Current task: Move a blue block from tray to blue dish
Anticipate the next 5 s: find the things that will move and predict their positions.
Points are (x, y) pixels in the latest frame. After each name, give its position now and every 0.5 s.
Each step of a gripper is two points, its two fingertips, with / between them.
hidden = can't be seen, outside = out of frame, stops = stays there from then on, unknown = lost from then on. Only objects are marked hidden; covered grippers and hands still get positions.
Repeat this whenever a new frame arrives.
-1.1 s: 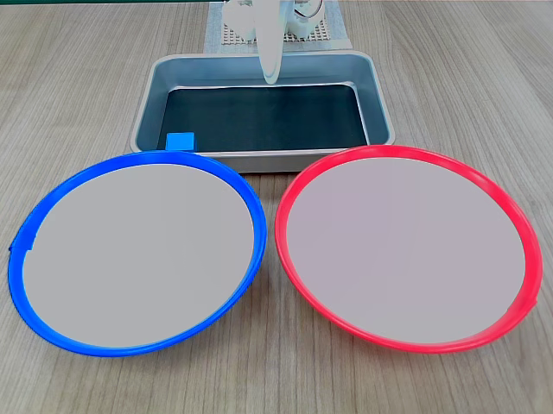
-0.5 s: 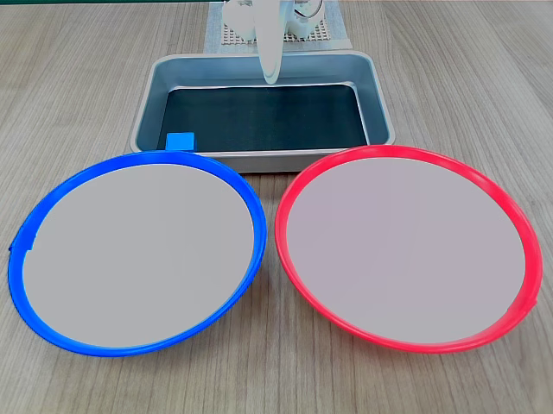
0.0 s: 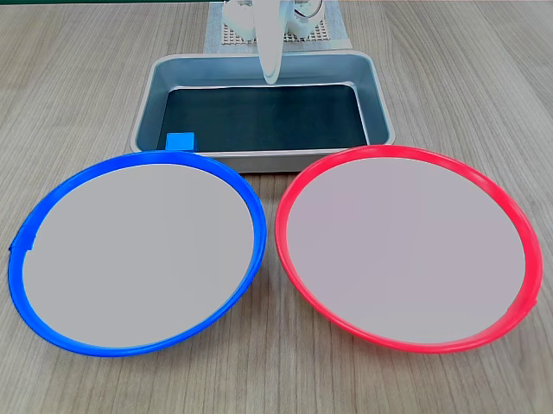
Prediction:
blue block: (181, 148) (181, 148) (181, 148) (181, 148) (181, 148) (181, 148) (175, 148) (281, 117) (218, 174) (161, 257) (160, 266)
white robot gripper: (272, 79)/(270, 83) (214, 74)/(219, 76) (156, 69)/(167, 69) (150, 137)/(203, 144) (169, 140)/(221, 144) (156, 141)/(207, 146) (156, 152)/(194, 154) (263, 122)/(298, 126) (193, 162)/(232, 170) (200, 164)/(226, 171) (280, 80)/(279, 83)

